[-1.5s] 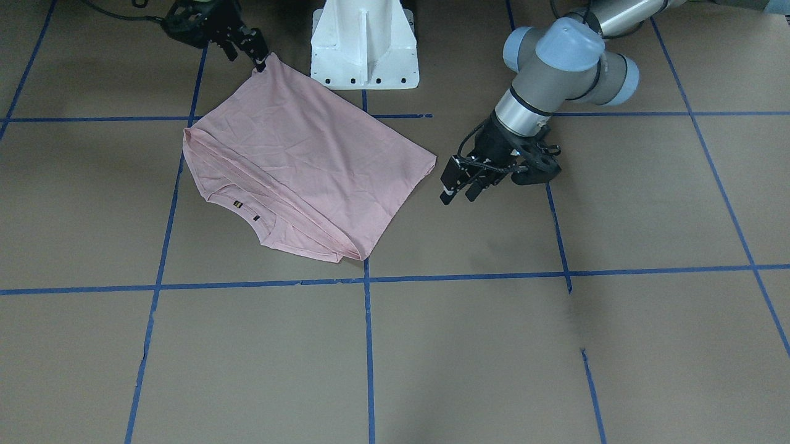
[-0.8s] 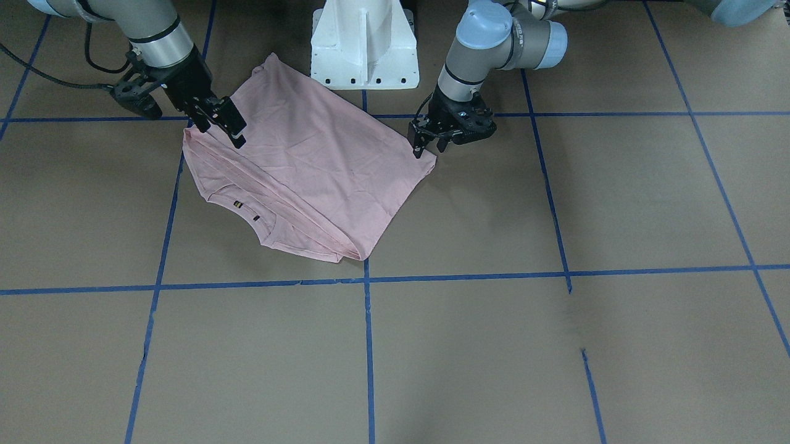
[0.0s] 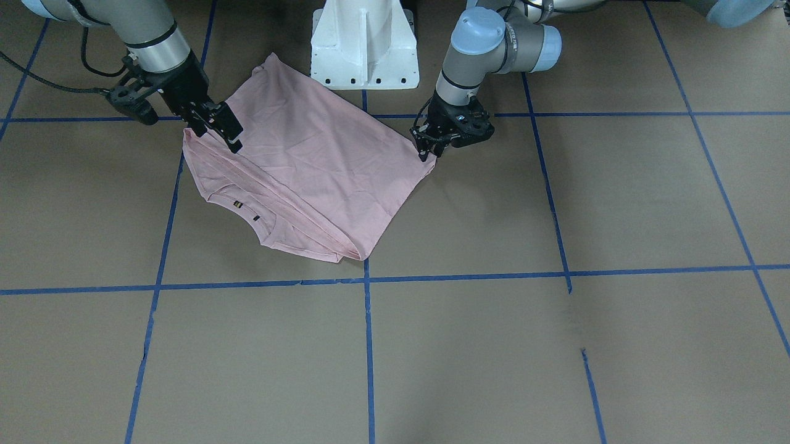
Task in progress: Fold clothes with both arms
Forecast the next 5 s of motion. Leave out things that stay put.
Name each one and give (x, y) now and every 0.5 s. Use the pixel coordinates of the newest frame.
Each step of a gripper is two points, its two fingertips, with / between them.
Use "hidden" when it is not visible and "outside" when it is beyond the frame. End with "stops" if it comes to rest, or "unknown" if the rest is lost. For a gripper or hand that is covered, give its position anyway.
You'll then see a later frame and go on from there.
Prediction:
pink t-shirt: (304, 163) (326, 195) (349, 227) (371, 259) (375, 263) (378, 266) stops
robot's left gripper: (435, 158)/(422, 161) (432, 167)/(432, 167) (445, 235)/(444, 235) (471, 341)/(471, 341) (488, 353)/(472, 357) (492, 334)/(474, 339) (492, 333)/(473, 338) (492, 333)/(473, 337) (497, 328)/(478, 332) (496, 309)/(478, 313) (469, 196)/(452, 199)
robot's right gripper: (237, 151)/(204, 137) (237, 152)/(204, 138) (236, 153)/(204, 138) (243, 152)/(210, 138) (302, 161)/(270, 146) (331, 164)/(304, 150) (330, 171)/(308, 158) (327, 172)/(310, 161) (320, 167)/(319, 167) (322, 162)/(321, 161) (317, 156)/(316, 156)

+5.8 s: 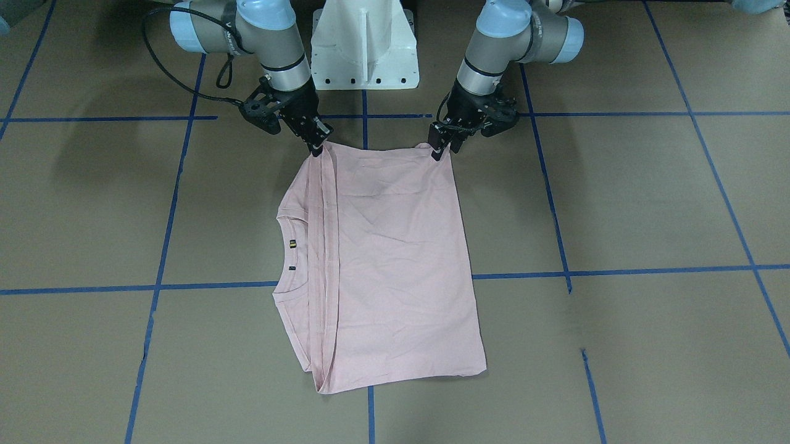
pink t-shirt: (380, 268) (380, 268) (380, 268) (378, 260) (369, 229) (360, 199) (359, 208) (361, 229) (363, 243) (366, 253) (369, 261)
robot's left gripper: (452, 154)/(434, 161) (453, 150)/(436, 158) (452, 149)/(436, 156) (444, 152)/(443, 152) (439, 118)/(438, 118) (432, 77)/(432, 77) (432, 155)/(431, 156) (448, 209)/(447, 209) (452, 262)/(452, 262) (507, 331)/(484, 336) (568, 327)/(542, 328)
robot's right gripper: (317, 155)/(316, 155) (317, 155)/(316, 155) (318, 155)/(317, 155) (317, 155)/(316, 154) (308, 124)/(308, 124) (293, 92)/(292, 91) (289, 168)/(288, 168) (294, 217)/(294, 216) (301, 259)/(300, 259) (278, 336)/(259, 322) (223, 345)/(186, 321)

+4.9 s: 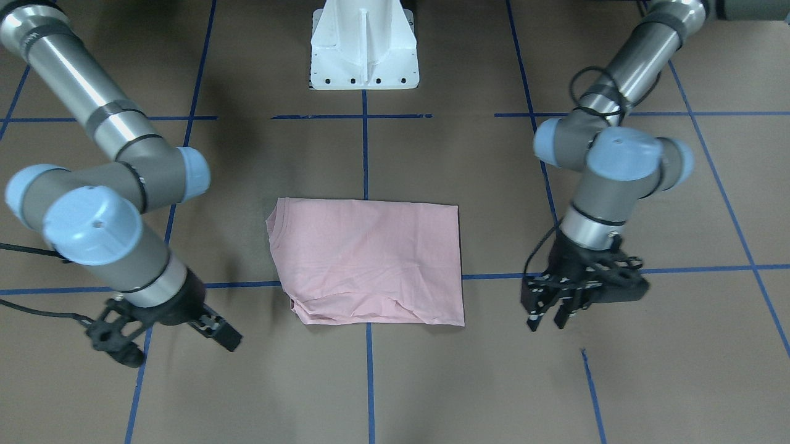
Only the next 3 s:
robot's left gripper: (553, 329)/(527, 332) (713, 305)/(684, 301) outside outside outside outside outside
robot's right gripper: (240, 347)/(203, 321) (71, 311)/(30, 298) outside outside outside outside outside

